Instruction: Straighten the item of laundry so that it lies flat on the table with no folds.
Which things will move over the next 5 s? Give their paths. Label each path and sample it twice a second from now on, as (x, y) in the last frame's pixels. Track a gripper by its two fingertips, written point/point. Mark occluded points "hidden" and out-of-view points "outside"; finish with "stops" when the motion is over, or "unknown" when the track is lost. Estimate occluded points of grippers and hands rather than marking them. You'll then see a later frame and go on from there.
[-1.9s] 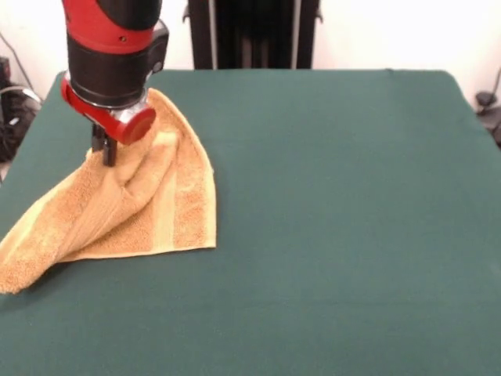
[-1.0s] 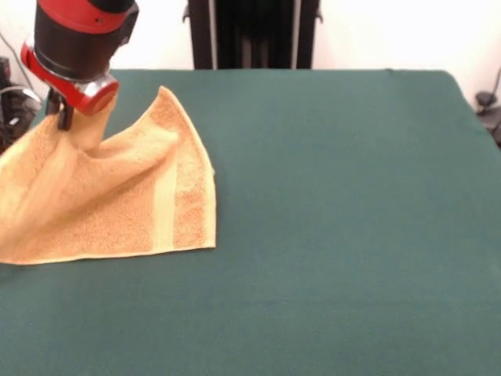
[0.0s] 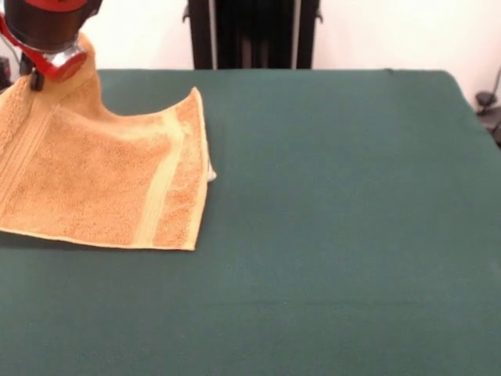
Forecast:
orange towel: (85, 163) (82, 172) (99, 177) stops
gripper: (29, 86)/(29, 85) (7, 106)/(3, 103) (13, 119)/outside (29, 124)/(7, 104) (20, 151)/(0, 133) (34, 168)/(14, 151) (62, 177)/(40, 161) (88, 183)/(65, 168) (104, 190)/(80, 176) (124, 213)/(100, 199) (124, 213)/(101, 199)

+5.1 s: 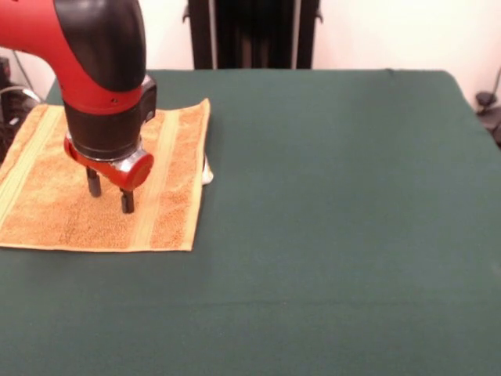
orange towel: (100, 179) (100, 179) (100, 179) (102, 181) (110, 193) (112, 196) (116, 200) (130, 209) (140, 210) (147, 209) (149, 209)
gripper: (124, 214)/(101, 199) (124, 214)/(103, 200) (124, 214)/(103, 200) (128, 214)/(103, 200) (146, 229)/(119, 214) (148, 232)/(122, 217) (157, 237)/(133, 222) (180, 244)/(157, 229) (203, 241)/(181, 225) (213, 238)/(191, 223) (211, 227)/(183, 213)

